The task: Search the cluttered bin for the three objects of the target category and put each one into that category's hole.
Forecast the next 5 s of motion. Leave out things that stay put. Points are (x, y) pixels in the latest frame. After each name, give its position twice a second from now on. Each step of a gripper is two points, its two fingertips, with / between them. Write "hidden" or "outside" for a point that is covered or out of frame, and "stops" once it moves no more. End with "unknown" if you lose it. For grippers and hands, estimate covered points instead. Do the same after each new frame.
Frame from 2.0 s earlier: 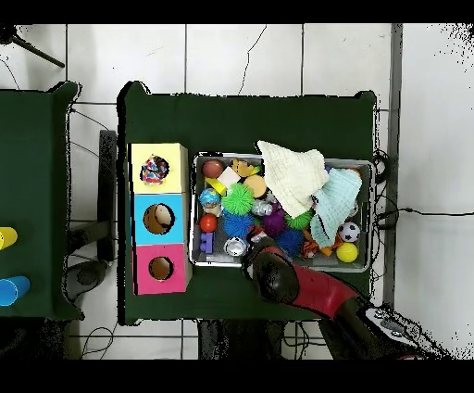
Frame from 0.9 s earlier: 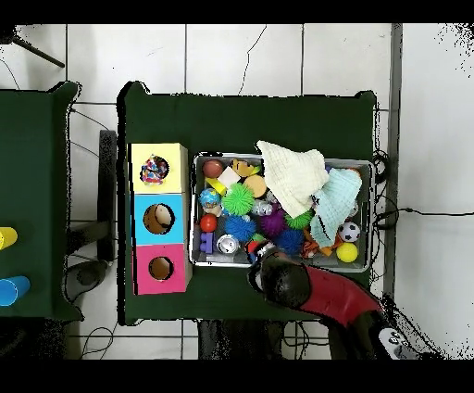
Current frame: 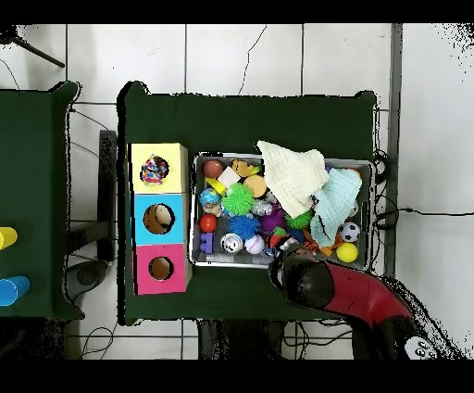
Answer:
multicolored spiky toy: (277, 242) (256, 240) (238, 240) (229, 239) (229, 243) stops
gripper: (292, 245)/(292, 245) (269, 243)/(269, 243) (250, 236)/(250, 236) (232, 227)/(239, 234) (229, 230)/(238, 240) (237, 234)/(246, 245) (246, 220)/(255, 232) (261, 208)/(269, 220) (284, 214)/(292, 225) (296, 204)/(304, 215) (304, 207)/(308, 213)

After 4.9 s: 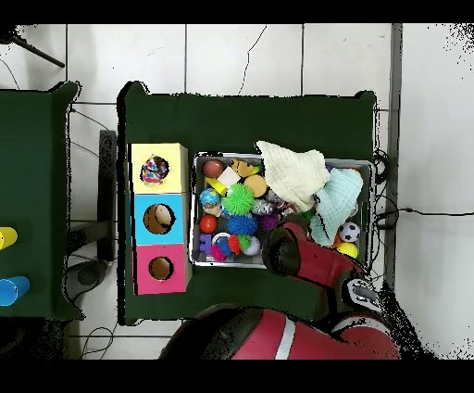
green spiky ball with eyes: (300, 216) (303, 217) (291, 216) (280, 216) (268, 216) (243, 222) (225, 225) (221, 217) stops
gripper: (297, 203)/(306, 214) (309, 208)/(309, 208) (296, 210)/(296, 210) (286, 223)/(286, 223) (277, 221)/(277, 221) (245, 225)/(245, 225) (226, 229)/(232, 238) (225, 229)/(233, 241) (245, 229)/(253, 242) (276, 211)/(283, 225) (291, 186)/(297, 200)

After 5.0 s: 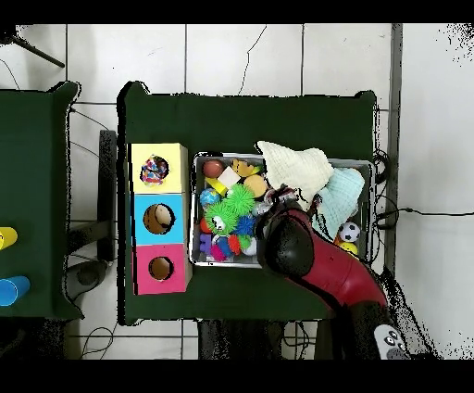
gripper: (291, 185)/(297, 199) (276, 172)/(284, 185) (257, 160)/(265, 173) (251, 143)/(260, 154) (249, 153)/(258, 163) (248, 154)/(257, 164) (242, 155)/(252, 166) (238, 163)/(248, 173) (233, 177)/(242, 187) (237, 173)/(245, 184) (237, 175)/(244, 186)

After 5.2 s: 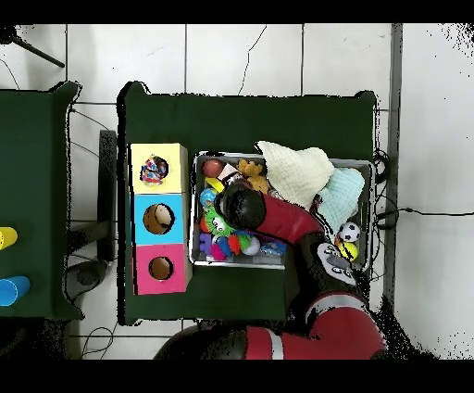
cream cloth: (297, 176) (299, 176) (304, 175) (307, 174) (307, 175) (308, 179) stops
green spiky ball: hidden hidden (246, 199) (250, 193) (251, 193) (253, 191) (253, 190) stops
gripper: (237, 179)/(244, 190) (258, 189)/(266, 200) (277, 177)/(284, 188) (283, 174)/(291, 184) (290, 181)/(300, 191) (295, 192)/(305, 202) (295, 202)/(304, 212) (293, 229)/(299, 242) (281, 228)/(285, 241) (278, 211)/(285, 222) (242, 199)/(253, 208)

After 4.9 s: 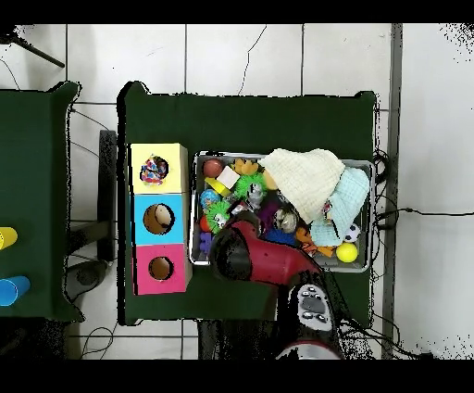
cream cloth: (307, 179) (307, 179) (307, 179) (307, 179) (307, 179) (306, 179) (302, 177) (304, 177) (306, 176) (304, 177) (296, 179)
gripper: (247, 199)/(257, 209) (242, 201)/(252, 211) (270, 193)/(280, 205) (303, 171)/(314, 182) (333, 162)/(344, 174) (338, 177)/(346, 189) (321, 184)/(329, 196) (328, 179)/(336, 190) (334, 178)/(334, 178) (333, 180)/(333, 180) (314, 193)/(314, 193)

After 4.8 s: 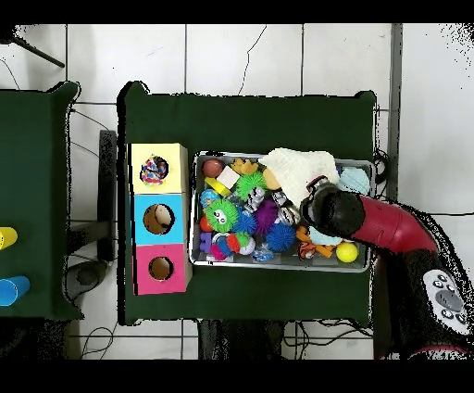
cream cloth: (301, 178) (284, 182) (269, 189) (261, 197) (259, 199) (256, 201) stops
gripper: (324, 190)/(324, 190) (293, 199)/(293, 199) (275, 214)/(275, 214) (257, 222)/(263, 230) (252, 224)/(261, 236) (267, 209)/(277, 222) (298, 191)/(307, 204) (321, 193)/(329, 205) (315, 202)/(323, 214) (316, 200)/(324, 212) (334, 191)/(343, 203)

